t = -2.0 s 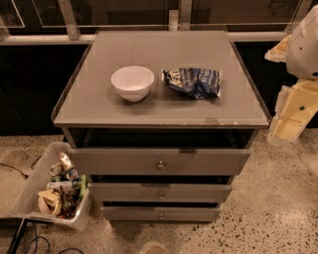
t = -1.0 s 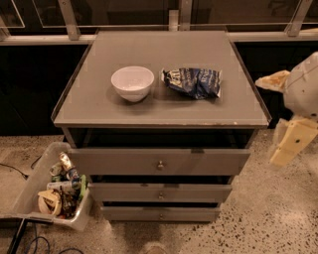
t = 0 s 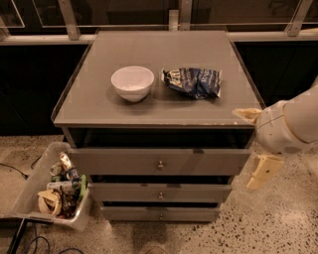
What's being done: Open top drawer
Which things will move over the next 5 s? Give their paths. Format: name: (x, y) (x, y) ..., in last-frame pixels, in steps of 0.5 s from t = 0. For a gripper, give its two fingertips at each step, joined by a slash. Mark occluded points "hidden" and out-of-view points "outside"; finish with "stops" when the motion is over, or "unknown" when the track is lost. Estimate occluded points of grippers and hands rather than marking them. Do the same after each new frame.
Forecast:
robot gripper: (233, 112)/(249, 188) (211, 134)/(222, 201) (201, 141)/(209, 205) (196, 140)/(204, 200) (199, 139)/(205, 197) (211, 143)/(212, 197) (210, 143)/(209, 191) (209, 144)/(207, 178) (209, 146)/(207, 167) (208, 148)/(207, 167) (207, 152)/(207, 169)

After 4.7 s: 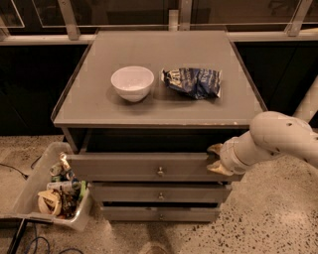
gray top drawer: (160, 157) (159, 159) (159, 161) (159, 162) (159, 163) (159, 165) stops
robot gripper: (208, 149)/(207, 167) (207, 153)/(208, 171) (208, 156)/(208, 173) (208, 159)/(208, 176) (207, 162)/(209, 178) (207, 165)/(209, 181) (208, 165)/(209, 182) (209, 165)/(210, 182) (209, 165)/(209, 182) (210, 164)/(210, 184) (213, 162)/(212, 191)

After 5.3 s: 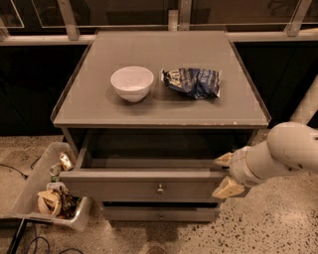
robot gripper: (215, 161)/(213, 195) (222, 182)/(221, 192) (224, 189)/(224, 194) (210, 170)/(211, 185) (209, 156)/(212, 200) (213, 143)/(218, 212) (213, 150)/(214, 215) (211, 155)/(212, 212) (209, 164)/(207, 199) (208, 171)/(208, 193) (209, 175)/(209, 193)

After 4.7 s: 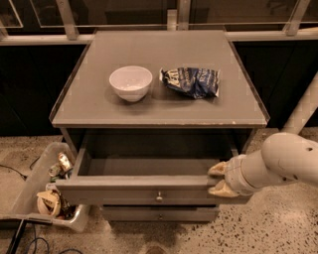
gray top drawer: (158, 171) (158, 173) (158, 173) (158, 173) (158, 175) (158, 177) (158, 178) (158, 179) (158, 181) (158, 183) (158, 185)
robot gripper: (208, 173)/(209, 191) (209, 176)/(210, 195) (210, 178)/(210, 196) (210, 178)/(210, 196) (211, 181)/(212, 200) (213, 185)/(214, 204) (213, 186)/(214, 206) (214, 188)/(215, 208) (215, 191)/(216, 212) (216, 194)/(217, 217) (217, 197)/(218, 220)

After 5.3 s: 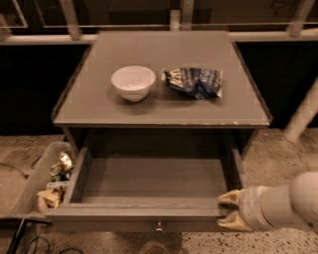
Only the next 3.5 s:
robot gripper: (218, 200)/(218, 223) (218, 200)/(218, 223) (218, 200)/(218, 223) (220, 198)/(219, 228) (228, 210)/(229, 228) (228, 212)/(229, 227) stops

